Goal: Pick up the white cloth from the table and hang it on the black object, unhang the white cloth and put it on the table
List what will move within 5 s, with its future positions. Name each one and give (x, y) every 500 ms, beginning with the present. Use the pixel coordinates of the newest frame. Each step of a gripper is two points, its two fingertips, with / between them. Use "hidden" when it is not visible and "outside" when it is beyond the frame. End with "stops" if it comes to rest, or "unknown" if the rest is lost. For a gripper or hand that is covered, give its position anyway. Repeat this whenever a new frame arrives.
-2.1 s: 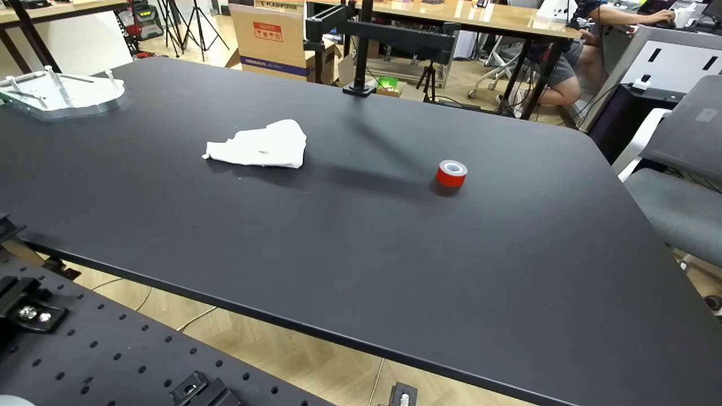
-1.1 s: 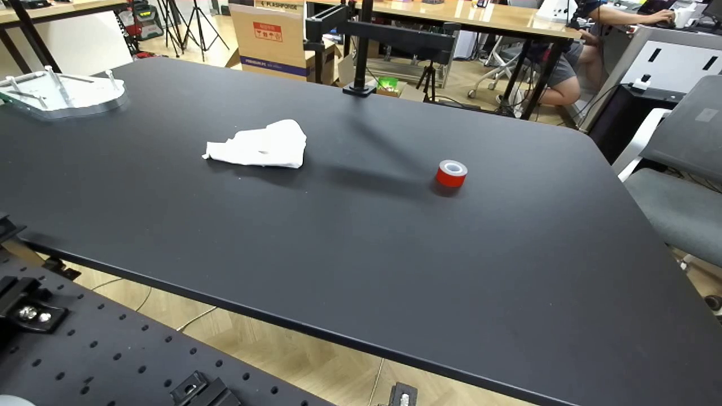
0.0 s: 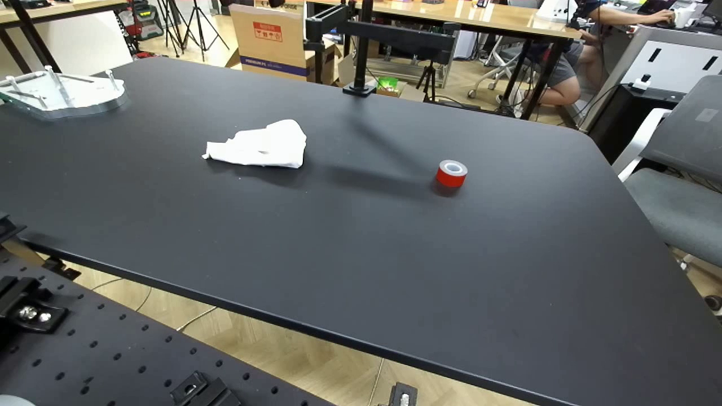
white cloth: (264, 147) (264, 147) (264, 147) (264, 147) (264, 147) (264, 147) (264, 147) (262, 146) (250, 142) (259, 99) (272, 50)
robot gripper: outside (236, 63)/(277, 68) (233, 98)/(266, 106) (231, 96)/(263, 106) (243, 114)/(272, 128) (258, 128)/(277, 143) (264, 134)/(272, 141) (264, 133)/(269, 138) (251, 120)/(256, 125) outside outside

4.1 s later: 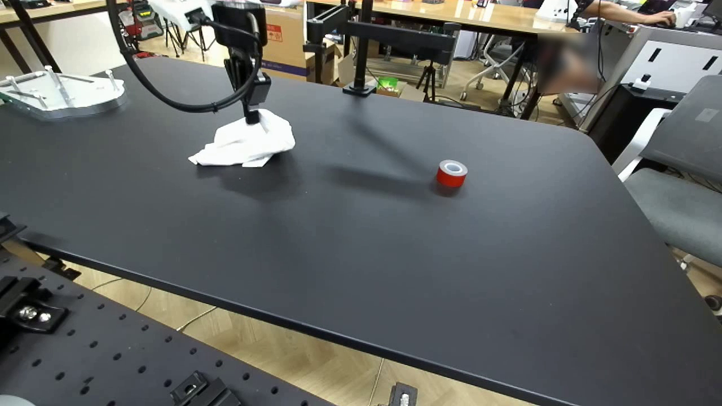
white cloth: (248, 141) (261, 92) (273, 43) (287, 6) (304, 13) (321, 20) (329, 24) (324, 21) (309, 26) (305, 32) (307, 37)
robot gripper: (249, 118)/(254, 123) outside outside outside outside outside outside outside outside outside (297, 8)/(300, 11)

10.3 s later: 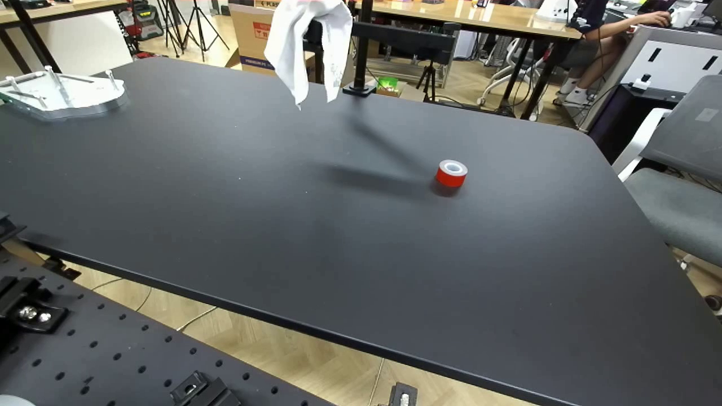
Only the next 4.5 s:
white cloth: (307, 37) (307, 37) (307, 42) (307, 36) (322, 31) (351, 8) (392, 11) (403, 49) (412, 87) (407, 150)
robot gripper: outside outside (309, 14)/(312, 17) (329, 10)/(334, 14) outside outside outside (419, 7)/(423, 9) (423, 42)/(429, 45) (390, 55)/(422, 63)

